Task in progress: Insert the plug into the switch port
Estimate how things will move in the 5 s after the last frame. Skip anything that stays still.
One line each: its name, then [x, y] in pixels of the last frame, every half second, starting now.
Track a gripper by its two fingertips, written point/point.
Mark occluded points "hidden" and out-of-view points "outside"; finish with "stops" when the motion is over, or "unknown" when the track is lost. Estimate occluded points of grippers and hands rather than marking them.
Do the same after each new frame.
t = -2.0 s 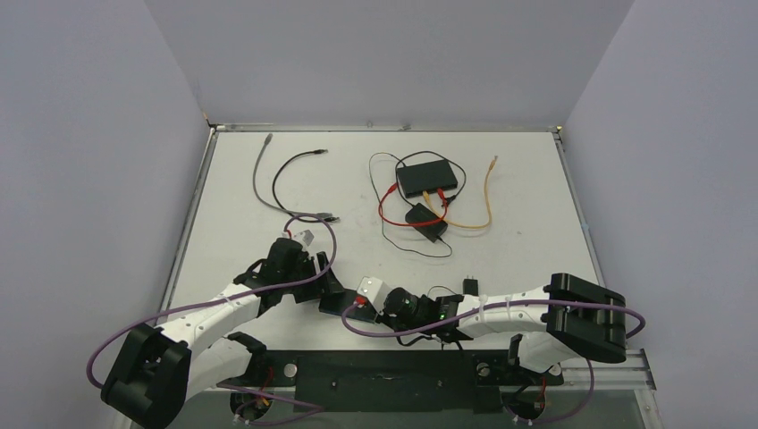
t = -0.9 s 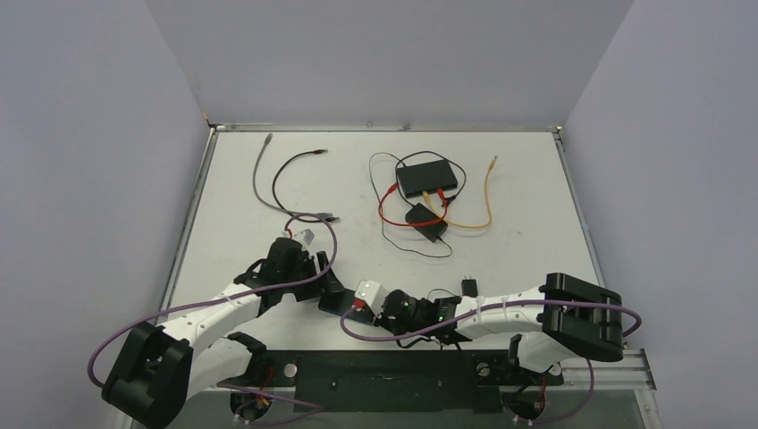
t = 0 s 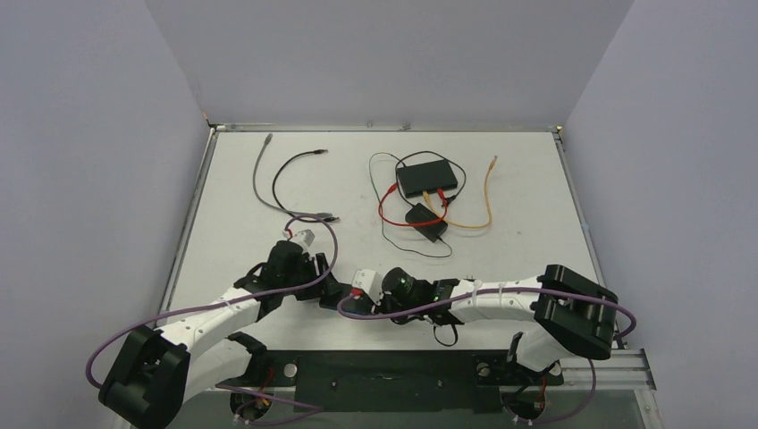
robot's left gripper: [328, 291]/[342, 288] [329, 288]/[342, 286] [328, 292]/[341, 290] [329, 300]/[346, 297] [327, 289]/[346, 286] [326, 270]/[346, 268] [328, 257]/[347, 253] [333, 262]/[357, 258] [339, 272]/[361, 268] [339, 285]/[361, 281] [337, 292]/[358, 288]
robot's right gripper: [381, 310]/[381, 309] [378, 309]/[378, 309] [380, 306]/[380, 305] [384, 300]/[390, 288] [390, 283]/[409, 257] [398, 271]/[420, 257] [372, 310]/[389, 297] [357, 335]/[376, 323] [353, 337]/[373, 326] [355, 326]/[378, 316] [354, 311]/[378, 303]

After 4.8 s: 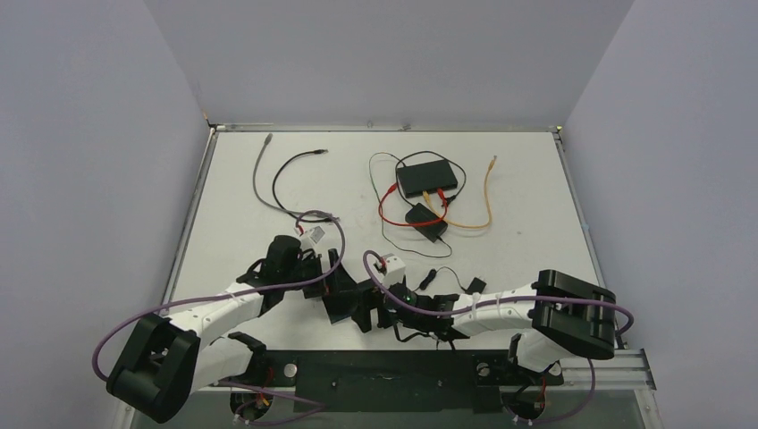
robot's left gripper: [337, 291]/[359, 287] [337, 296]/[357, 291] [325, 281]/[346, 275] [308, 270]/[332, 264] [291, 249]/[319, 238] [273, 236]/[299, 216] [268, 222]/[290, 199] [272, 220]/[294, 199] [281, 216]/[293, 206] [287, 212]/[288, 212] [285, 214]/[285, 214]
robot's right gripper: [354, 315]/[377, 307] [356, 304]/[379, 296] [369, 300]/[393, 288] [360, 250]/[387, 238] [348, 244]/[375, 232] [362, 260]/[388, 246] [374, 274]/[399, 259] [378, 278]/[402, 263] stops

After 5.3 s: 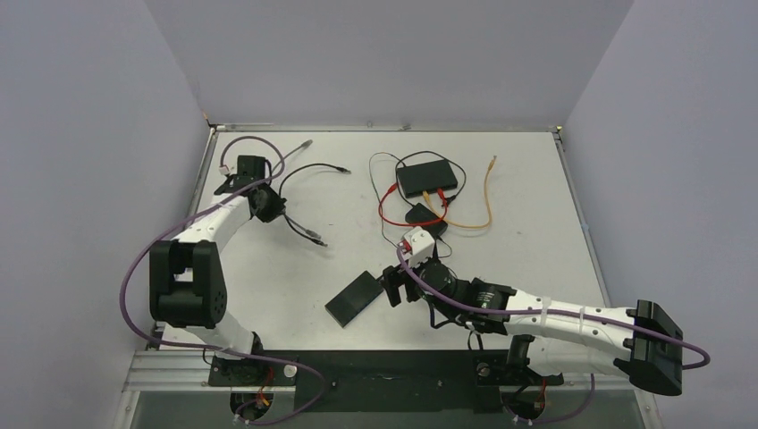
grey ethernet cable: [290, 191] [304, 200] [320, 210] [336, 221] [351, 248] [366, 280] [387, 300] [396, 304] [397, 310] [402, 306] [410, 299]
robot's left gripper: [283, 211]/[283, 211] [295, 213]/[295, 213] [299, 219]/[299, 219] [310, 235]/[310, 235] [326, 259]/[326, 259] [343, 287]/[343, 287] [356, 313]/[356, 313] [360, 315]/[360, 315] [362, 308]/[365, 314] [355, 271]/[363, 279] [336, 254]/[348, 256]
robot's right gripper: [382, 280]/[407, 266] [390, 277]/[415, 264] [394, 269]/[420, 258] [386, 276]/[409, 258] [384, 287]/[400, 256] [379, 299]/[385, 263] [374, 309]/[375, 274] [374, 308]/[373, 297] [376, 303]/[376, 303] [394, 293]/[394, 293] [404, 276]/[404, 276]

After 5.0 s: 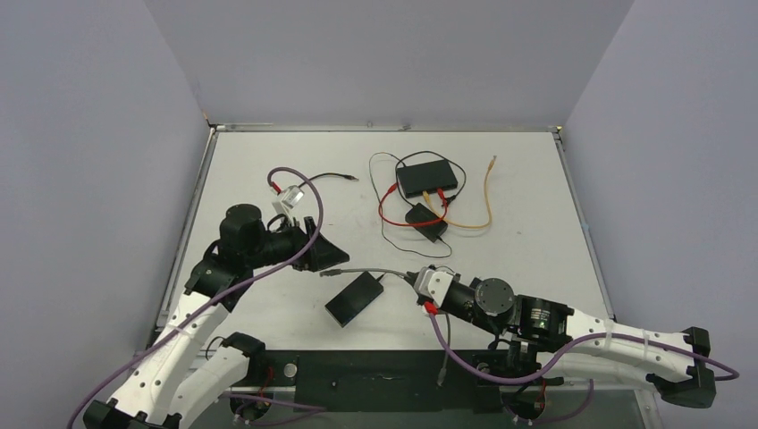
grey ethernet cable: [410, 299] [409, 295] [409, 294] [410, 294] [410, 296] [410, 297] [410, 308] [410, 334] [408, 340] [405, 343] [403, 346]
robot's left gripper: [336, 254]/[348, 256] [335, 267]/[342, 265] [332, 265]/[336, 263] [330, 265]/[333, 263] [331, 265]/[332, 264] [331, 265]/[331, 265] [332, 270]/[332, 270] [337, 289]/[338, 290] [337, 300]/[337, 300] stops
robot's right gripper: [404, 277]/[404, 277] [405, 272]/[405, 272] [409, 270]/[409, 270] [409, 273]/[409, 273] [408, 275]/[408, 275] [408, 276]/[408, 276] [399, 287]/[403, 275] [372, 307]/[374, 287] [356, 318]/[355, 298] [345, 315]/[345, 298] [342, 311]/[342, 297]

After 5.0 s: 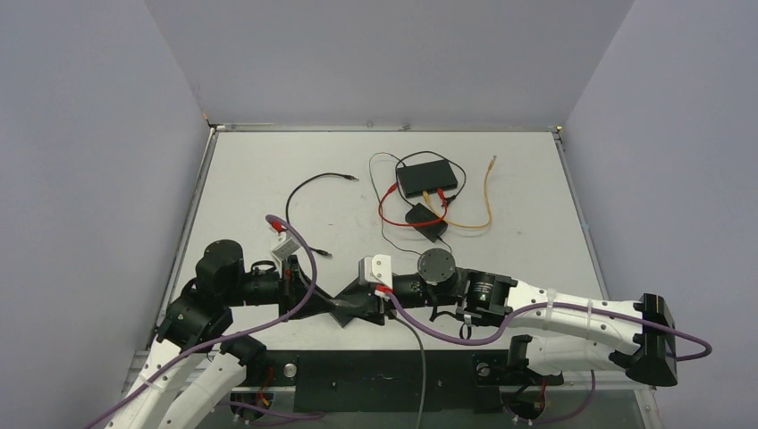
grey ethernet cable: [403, 346] [401, 346] [398, 346] [399, 346] [413, 347] [417, 352] [413, 360] [408, 367] [401, 367] stops
robot's left gripper: [335, 304]/[336, 305] [335, 305]/[335, 306] [334, 305]/[334, 306] [330, 291]/[337, 304] [326, 277]/[342, 289] [323, 282]/[344, 282] [325, 290]/[347, 285] [329, 292]/[351, 287] [333, 293]/[354, 288] stops
robot's right gripper: [342, 311]/[342, 297] [339, 307]/[339, 301] [338, 306]/[338, 305] [341, 304]/[341, 302] [364, 306]/[364, 304] [372, 313]/[373, 312] [371, 323]/[372, 322] [367, 334]/[368, 333] [358, 333]/[359, 332] stops

